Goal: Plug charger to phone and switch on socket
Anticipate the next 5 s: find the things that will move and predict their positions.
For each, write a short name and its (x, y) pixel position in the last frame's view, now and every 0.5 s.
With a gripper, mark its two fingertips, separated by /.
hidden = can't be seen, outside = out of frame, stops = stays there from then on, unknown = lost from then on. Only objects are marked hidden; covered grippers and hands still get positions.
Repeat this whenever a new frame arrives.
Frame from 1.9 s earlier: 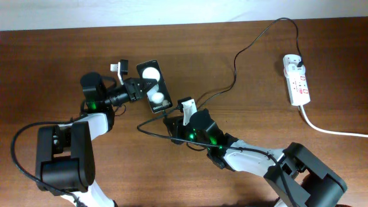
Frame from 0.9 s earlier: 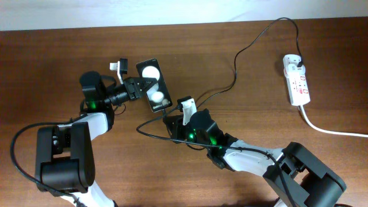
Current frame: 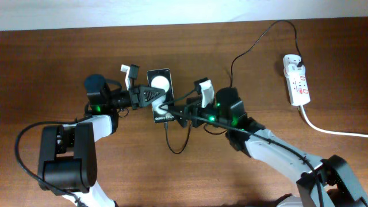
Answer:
black smartphone: (161, 95) (162, 98) (158, 105) (154, 108) (151, 110) (150, 110) (150, 111) (153, 111) (155, 112) (170, 109) (170, 109)
robot's left gripper: (164, 92)/(164, 92) (164, 95)/(164, 95) (160, 99)/(160, 99) (151, 106)/(154, 103) (148, 107)/(159, 95) (147, 110)/(159, 97) (142, 111)/(154, 99) (141, 112)/(154, 99) (141, 111)/(153, 99) (158, 106)/(173, 97) (153, 97)/(159, 92)
robot's right gripper: (170, 109)/(187, 101) (199, 117)/(218, 119) (218, 125)/(242, 129) stops

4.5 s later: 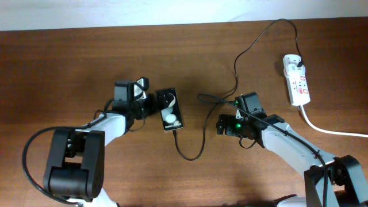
robot's left gripper: (158, 106)/(173, 97) (153, 97)/(159, 92) stops
robot's right gripper: (218, 125)/(242, 129) (218, 125)/(242, 129) (217, 125)/(241, 129) (223, 129)/(247, 134) (244, 87)/(274, 97) (277, 86)/(301, 103) (299, 82)/(318, 103) (309, 76)/(326, 97) (307, 78)/(321, 98) (304, 78)/(317, 99) (303, 78)/(316, 99)

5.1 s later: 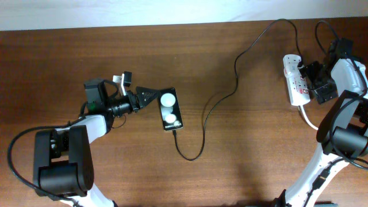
robot's left gripper: (153, 98)/(159, 92) (153, 98)/(159, 92) (153, 98)/(159, 92) (153, 98)/(159, 92) (153, 98)/(159, 92) (153, 98)/(159, 92) (153, 98)/(159, 92) (127, 74)/(144, 70) (115, 98)/(138, 90) (115, 136)/(140, 135) (99, 133)/(129, 132)
robot's right gripper: (303, 78)/(316, 99) (303, 78)/(316, 99) (300, 79)/(313, 100) (302, 94)/(318, 115) (289, 88)/(313, 100) stops

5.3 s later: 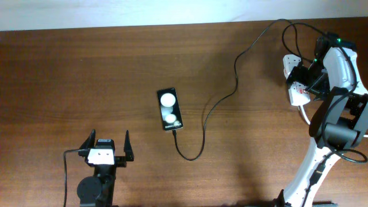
robot's right gripper: (290, 88)/(314, 99) (290, 88)/(314, 99) (290, 88)/(314, 99) (290, 87)/(314, 99) (331, 48)/(364, 66) (314, 73)/(345, 90) (299, 115)/(328, 131) (280, 101)/(309, 110) (261, 117)/(286, 122) (257, 130)/(282, 133) (254, 130)/(280, 130)

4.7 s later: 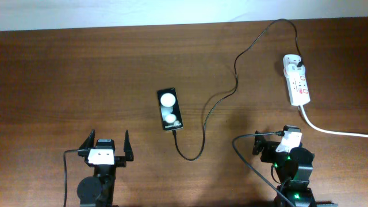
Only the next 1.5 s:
robot's right gripper: (257, 132)/(283, 135) (249, 128)/(277, 124) stops

